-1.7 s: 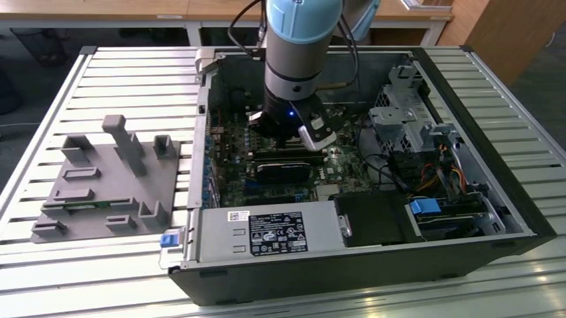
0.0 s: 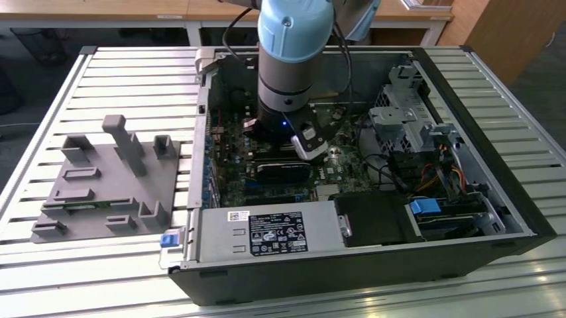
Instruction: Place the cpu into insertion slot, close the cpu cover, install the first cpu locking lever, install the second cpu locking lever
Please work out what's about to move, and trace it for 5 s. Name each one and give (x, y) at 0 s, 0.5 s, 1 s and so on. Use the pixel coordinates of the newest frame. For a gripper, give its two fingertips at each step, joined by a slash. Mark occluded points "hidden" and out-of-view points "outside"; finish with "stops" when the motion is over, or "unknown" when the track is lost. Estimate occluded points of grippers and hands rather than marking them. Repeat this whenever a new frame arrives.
gripper: (276, 150)/(276, 150) (275, 151)/(275, 151) (274, 150)/(274, 150) (273, 151)/(273, 151) (272, 150)/(272, 150) (272, 149)/(271, 149) (270, 148)/(270, 148) (270, 147)/(269, 147) (270, 144)/(269, 144) (270, 142)/(270, 142) (270, 138)/(270, 138)

